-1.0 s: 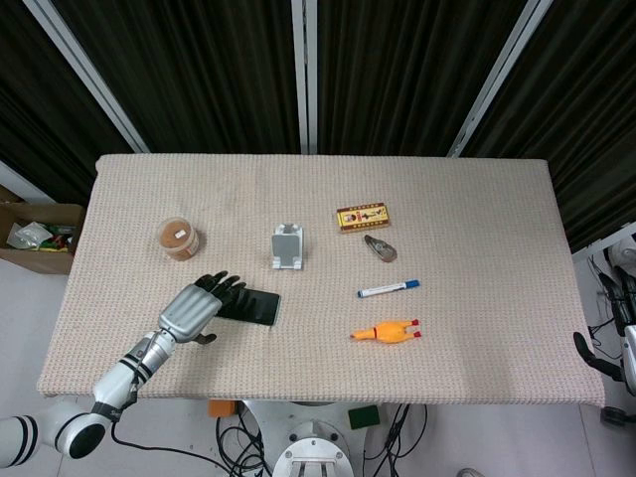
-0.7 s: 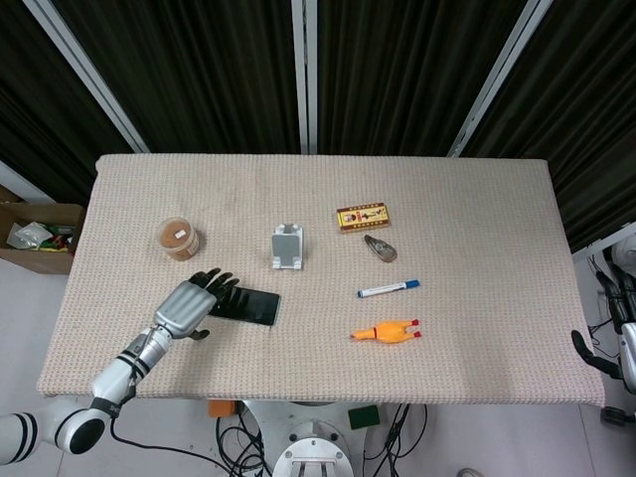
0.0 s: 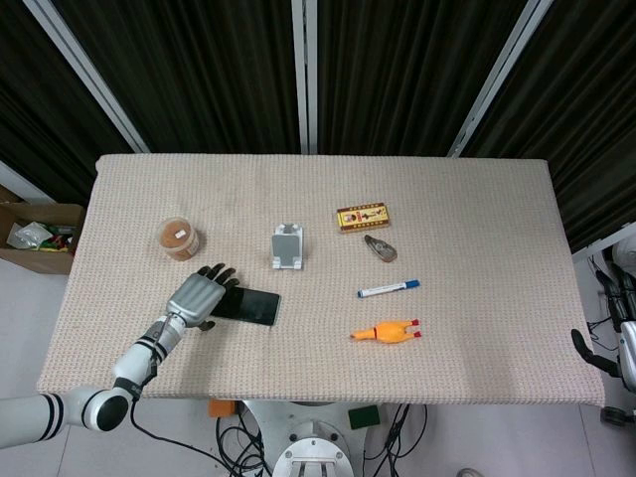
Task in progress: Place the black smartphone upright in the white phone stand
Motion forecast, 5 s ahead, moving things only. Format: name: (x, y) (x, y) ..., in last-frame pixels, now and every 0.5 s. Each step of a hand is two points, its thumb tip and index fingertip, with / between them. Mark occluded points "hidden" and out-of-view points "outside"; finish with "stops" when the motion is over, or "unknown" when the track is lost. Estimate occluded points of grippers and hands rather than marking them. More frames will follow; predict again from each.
black smartphone: (245, 305) (245, 305) (246, 304) (245, 305) (247, 303) (246, 293) (243, 260) (269, 251) (291, 250) (296, 246) (294, 236)
left robot hand: (213, 324)/(237, 282) (219, 323)/(242, 282) (222, 317)/(241, 281) (220, 318)/(240, 281) (221, 316)/(241, 280) (220, 305)/(240, 270) (215, 264)/(234, 235) (239, 244)/(251, 223) (271, 239)/(292, 223) (277, 232)/(299, 214) (274, 221)/(295, 203)

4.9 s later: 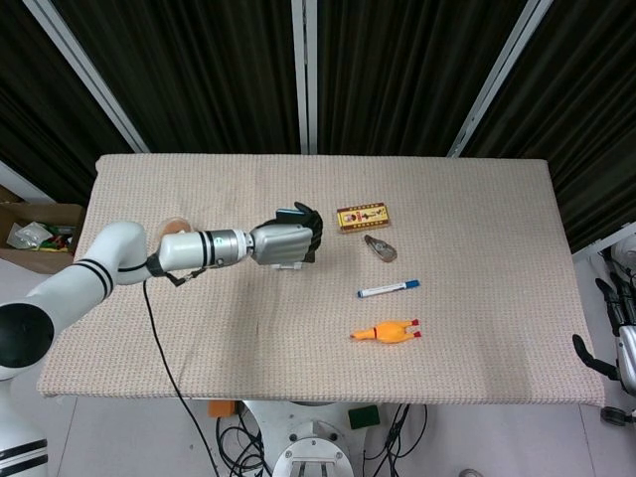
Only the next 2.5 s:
left robot hand: (275, 222)/(296, 204) (269, 221)/(289, 202) (263, 226)/(284, 208) (264, 227)/(288, 208) (269, 219)/(308, 200) (264, 212)/(288, 188)

